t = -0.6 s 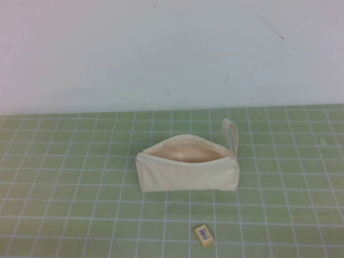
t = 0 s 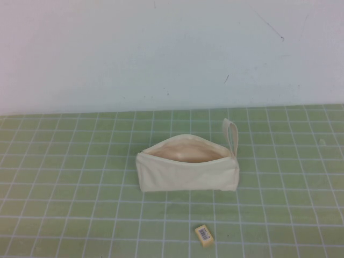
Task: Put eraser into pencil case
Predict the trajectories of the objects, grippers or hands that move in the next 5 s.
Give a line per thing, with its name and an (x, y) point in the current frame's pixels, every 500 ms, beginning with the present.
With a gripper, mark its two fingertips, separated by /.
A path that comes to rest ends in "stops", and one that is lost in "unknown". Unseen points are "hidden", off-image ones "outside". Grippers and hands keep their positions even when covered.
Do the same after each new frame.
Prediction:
robot's right gripper: outside outside outside outside outside outside (278, 192)/(278, 192) (214, 230)/(215, 229) (199, 245)/(209, 231) (199, 243)/(206, 234) (191, 226)/(197, 218)

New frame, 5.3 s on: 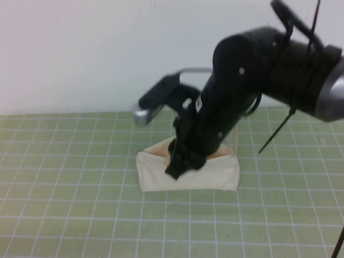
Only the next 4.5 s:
robot's right gripper: (177, 170)/(183, 161) (200, 139)/(210, 129) (219, 118)/(221, 115) (298, 88)/(298, 88) outside outside outside outside outside outside

